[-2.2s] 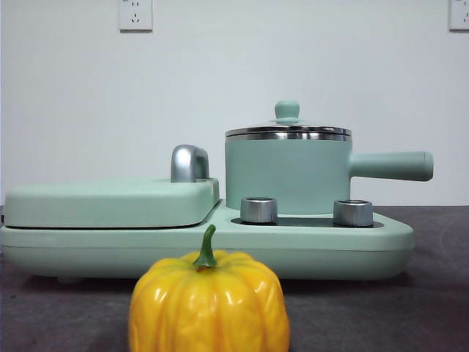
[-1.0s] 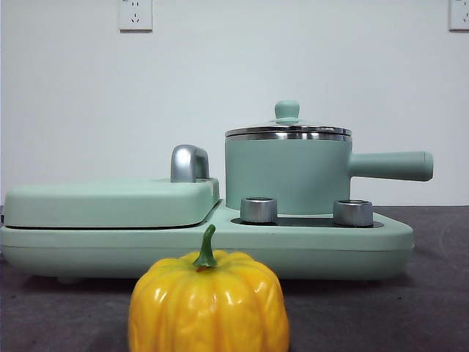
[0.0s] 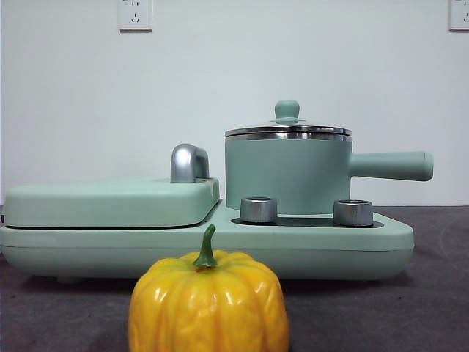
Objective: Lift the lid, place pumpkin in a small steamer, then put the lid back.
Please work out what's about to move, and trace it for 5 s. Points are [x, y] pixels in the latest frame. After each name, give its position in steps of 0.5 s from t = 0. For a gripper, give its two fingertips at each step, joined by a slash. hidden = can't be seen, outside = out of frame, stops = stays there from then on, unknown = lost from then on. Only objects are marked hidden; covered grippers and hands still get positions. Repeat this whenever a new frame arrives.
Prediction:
glass lid with green knob: [288, 125] [288, 125] [288, 125] [288, 125] [288, 125] [288, 125] [288, 125] [288, 125] [289, 125] [285, 111] [234, 72]
left gripper: outside outside outside [15, 1]/[33, 0] [59, 4]/[87, 0] [141, 25]/[166, 16] [214, 59]/[239, 48] [259, 90]/[287, 81] [277, 107]/[302, 101] [275, 97]/[296, 93] [228, 53]/[248, 48]
right gripper: outside outside [418, 7]/[427, 12] [409, 18]/[430, 27] [405, 16]/[435, 30] [404, 15]/[435, 29] [405, 16]/[435, 29] [407, 19]/[437, 34] [409, 22]/[440, 37] [410, 23]/[441, 38] [405, 23]/[435, 40]

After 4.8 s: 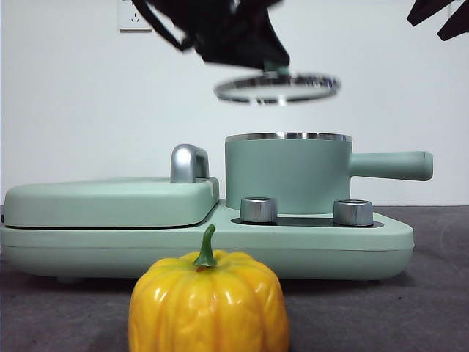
glass lid with green knob: [277, 84] [161, 52] [69, 34] [16, 14] [7, 18] [7, 18] [7, 17] [8, 18] [9, 22] stops
small yellow pumpkin: [209, 309] [209, 309] [209, 309] [209, 309] [209, 310] [208, 311] [288, 246] [376, 122] [345, 46] [306, 69] hidden
left gripper: [267, 67]/[288, 62] [162, 28]/[181, 25] [76, 13]/[94, 10] [18, 0]/[37, 0] outside outside outside outside outside outside outside
right gripper: [410, 23]/[441, 38] [396, 23]/[422, 44] [344, 30]/[341, 69] [299, 69]/[270, 144] [254, 161]/[224, 245] [240, 267]/[213, 333] [318, 211]/[289, 249] [415, 91]/[364, 111] [389, 37]/[322, 29] [334, 80]/[281, 74] [310, 137]/[261, 132]

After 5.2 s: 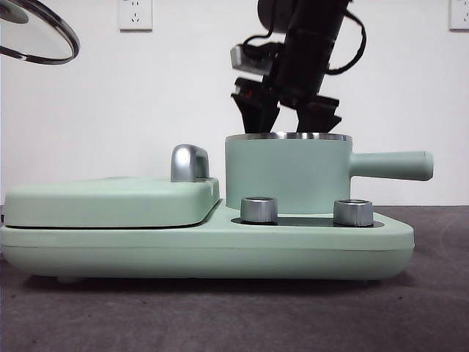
glass lid with green knob: [10, 25] [10, 25] [10, 25] [15, 24] [39, 20] [99, 29] [208, 49] [266, 66] [283, 89] [288, 112] [289, 124]
left gripper: outside outside outside outside outside [105, 4]/[125, 4] [208, 25]/[227, 22] [257, 47]/[278, 41] [273, 72]/[294, 66] [279, 96]/[299, 92] [280, 110]/[300, 106]
right gripper: [301, 158]/[254, 153] [299, 172]/[252, 167] [301, 153]/[253, 147] [319, 77]/[280, 68] [398, 54]/[355, 48] [465, 0]/[425, 18] outside [468, 15]/[462, 3] stops

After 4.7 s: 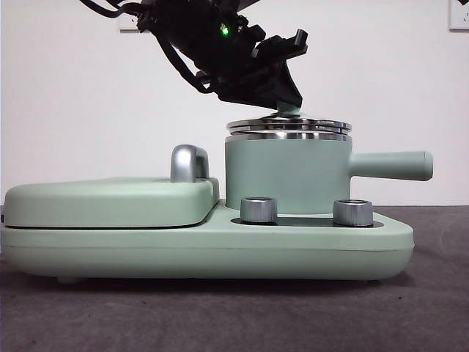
left gripper: [280, 107]/[300, 103] [279, 112]/[300, 109] [278, 113]/[299, 110] [262, 103]/[288, 97] [201, 59]/[229, 43] [135, 79]/[166, 61] [75, 81]/[104, 67] [73, 75]/[79, 69] [46, 67]/[52, 61] [31, 62]/[36, 56] outside
right gripper: [468, 16]/[462, 4] [468, 16]/[462, 3] [468, 17]/[464, 4] [468, 17]/[463, 5] [455, 27]/[439, 14] [396, 61]/[354, 43] [345, 75]/[311, 60] [328, 64]/[320, 58] stops

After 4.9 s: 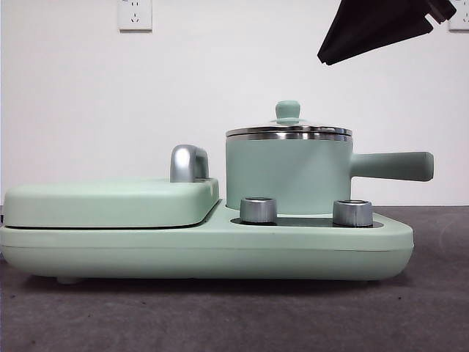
right gripper: [328, 63]/[320, 58] [328, 63]/[320, 58] [328, 63]/[320, 58] [328, 63]/[320, 58] [328, 63]/[320, 58] [348, 57]/[340, 53] outside outside outside outside outside

